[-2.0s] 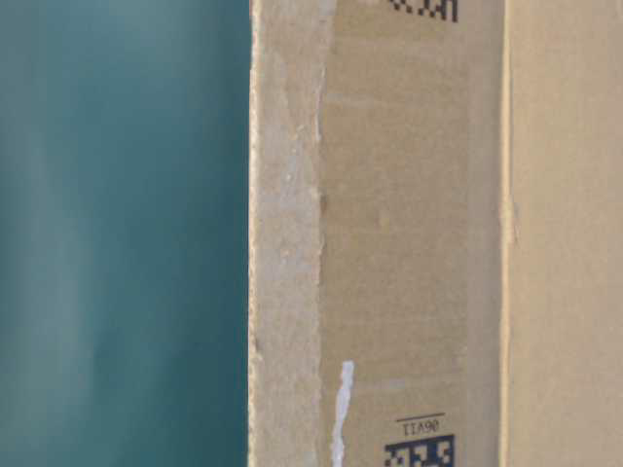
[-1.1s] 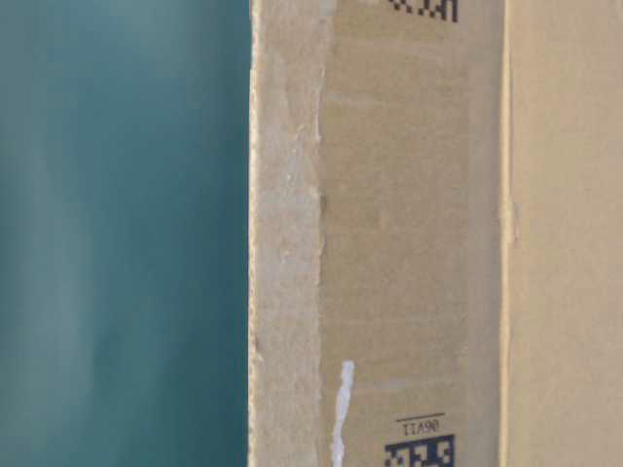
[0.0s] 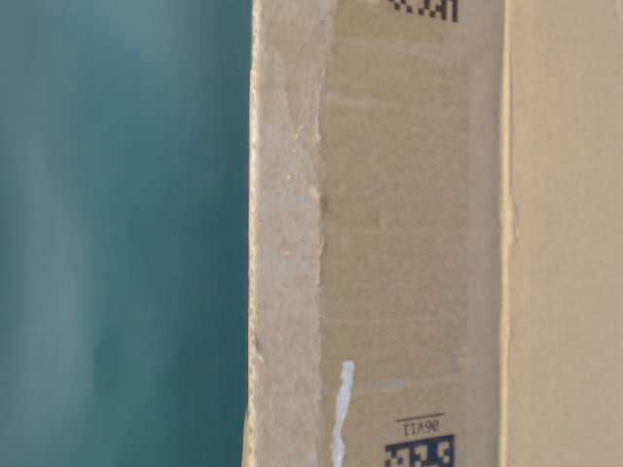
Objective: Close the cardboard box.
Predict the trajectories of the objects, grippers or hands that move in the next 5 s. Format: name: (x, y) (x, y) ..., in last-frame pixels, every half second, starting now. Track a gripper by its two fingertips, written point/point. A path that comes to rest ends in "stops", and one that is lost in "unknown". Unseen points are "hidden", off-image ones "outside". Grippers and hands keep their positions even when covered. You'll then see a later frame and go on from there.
cardboard box: (438, 233) (438, 233) (438, 233) (438, 233) (438, 233) (438, 233) (438, 233) (438, 233) (447, 234) (469, 235) (485, 236)
left gripper: outside outside (389, 409)/(389, 409) (368, 283)/(368, 283) (353, 180)/(353, 180) (371, 154)/(371, 154) (382, 158)/(382, 158) (382, 161)/(389, 164) (381, 161)/(389, 164) (380, 161)/(389, 164) (370, 165)/(379, 169)
right gripper: outside outside outside outside outside outside (310, 74)/(317, 68) (193, 2)/(201, 0) outside outside (430, 54)/(443, 46)

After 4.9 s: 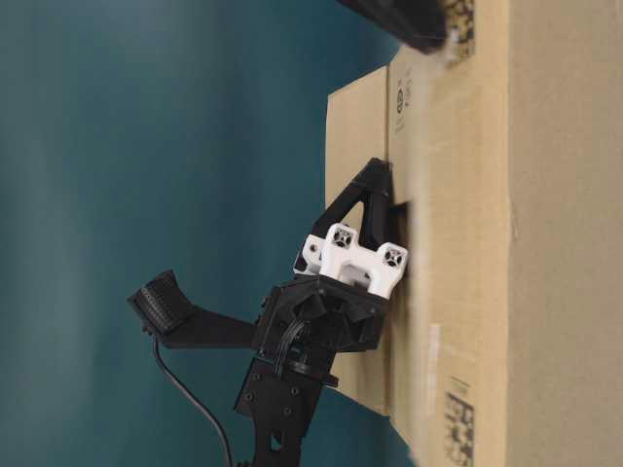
cardboard box: (487, 235) (479, 236) (471, 236) (470, 236) (469, 236) (458, 236) (459, 236) (481, 236) (508, 235) stops
left gripper: (380, 161)/(389, 164) (329, 181)/(338, 186) (279, 202)/(287, 207) (290, 248)/(294, 254) (300, 253)/(303, 260) (280, 278)/(284, 286) (293, 317)/(298, 326) (349, 355)/(355, 363) (393, 355)/(400, 362) (396, 355)/(403, 362) (400, 357)/(408, 364)
right gripper: (428, 52)/(442, 44) (435, 62)/(449, 55) (442, 73)/(455, 66) (442, 76)/(456, 69) (441, 78)/(455, 71) (440, 79)/(454, 72) (435, 77)/(450, 70) (427, 71)/(441, 64) (420, 69)/(434, 62) (418, 89)/(431, 82) (416, 102)/(429, 95)

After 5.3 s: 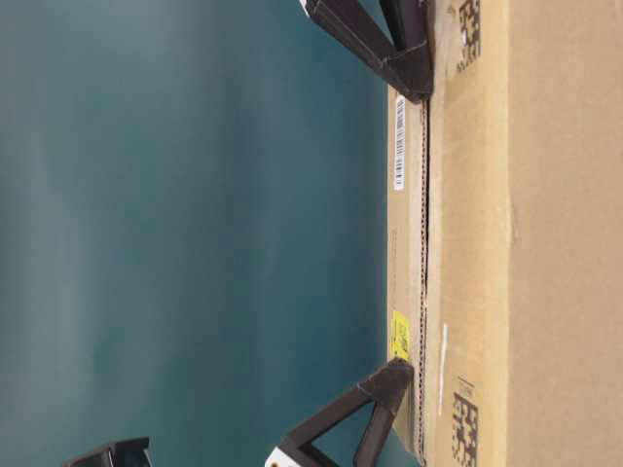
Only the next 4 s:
left gripper: (403, 360)/(412, 367) (407, 360)/(416, 366) (410, 359)/(421, 365) (413, 352)/(424, 358) (416, 349)/(428, 354) stops

